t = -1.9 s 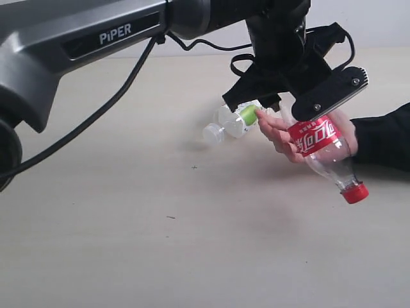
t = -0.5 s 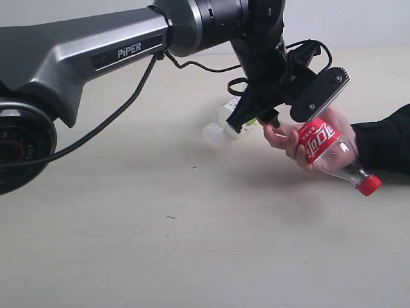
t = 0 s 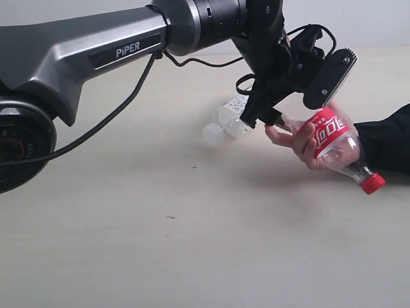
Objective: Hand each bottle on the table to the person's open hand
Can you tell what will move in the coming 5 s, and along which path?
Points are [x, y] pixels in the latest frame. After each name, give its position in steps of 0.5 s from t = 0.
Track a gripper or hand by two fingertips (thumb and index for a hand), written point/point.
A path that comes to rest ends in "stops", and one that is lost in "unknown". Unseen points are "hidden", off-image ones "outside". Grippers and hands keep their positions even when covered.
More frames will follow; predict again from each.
clear cola bottle with red label and cap: [325, 132] [329, 130] [334, 127] hidden hidden hidden hidden hidden hidden hidden hidden
person's hand: [318, 90]/[266, 124] [322, 82]/[268, 119] [324, 72]/[259, 107] outside outside outside outside outside outside outside outside
robot's left gripper: [313, 83]/[283, 123] [317, 72]/[287, 116] [325, 28]/[296, 81] outside/[280, 35] [260, 6]/[251, 62] [245, 25]/[246, 27] [230, 59]/[230, 59] [208, 78]/[208, 78] [191, 57]/[191, 58] [214, 74]/[215, 74] [175, 90]/[175, 90]

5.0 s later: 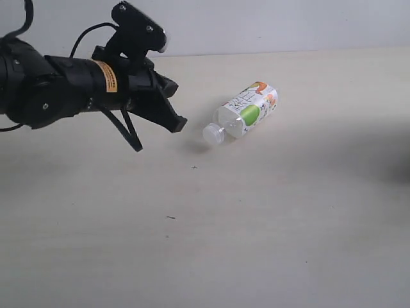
clear bottle with white fruit label: [243, 112] [243, 112] [243, 112] [243, 112] [243, 112] [243, 112] [243, 112] [242, 95] [270, 95] [299, 96] [311, 110]
person's hand: outside [297, 77]/[251, 116] [298, 78]/[250, 119] [299, 79]/[249, 120] [299, 81]/[250, 121] [300, 82]/[251, 124] [300, 83]/[250, 126] [299, 85]/[250, 126] [299, 85]/[251, 125] [300, 86]/[252, 124] [301, 88]/[254, 122]
robot's left gripper: [175, 90]/[175, 90] [161, 47]/[161, 47] [238, 37]/[239, 37] [234, 50]/[240, 54] [217, 83]/[246, 103] [227, 92]/[254, 117] [225, 105]/[251, 129] [226, 97]/[247, 116] [235, 40]/[241, 72] [293, 65]/[269, 99] [312, 83]/[279, 111]

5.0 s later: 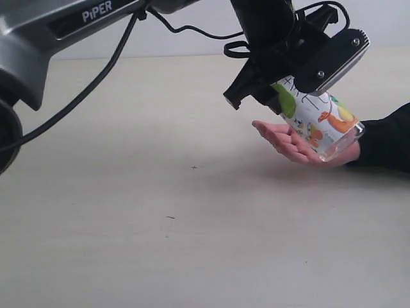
clear bottle with white fruit label: [311, 110] [308, 119] [305, 128] [303, 135] [304, 132] [305, 129] [310, 121] [329, 89] [347, 57] [362, 31] hidden
person's hand: [301, 88]/[254, 122] [303, 95]/[255, 124] [306, 102]/[256, 126] [308, 107]/[258, 128] [310, 105]/[260, 129] [312, 103]/[261, 131] [317, 95]/[266, 126] [332, 68]/[281, 100] [347, 41]/[297, 74] [359, 19]/[309, 53] outside
robot's left gripper: [312, 83]/[279, 111] [332, 105]/[294, 129] [304, 103]/[273, 127] [308, 111]/[278, 136] [311, 104]/[280, 132] [315, 100]/[278, 134] [318, 90]/[282, 127] [324, 66]/[284, 107] [318, 1]/[309, 47] outside outside

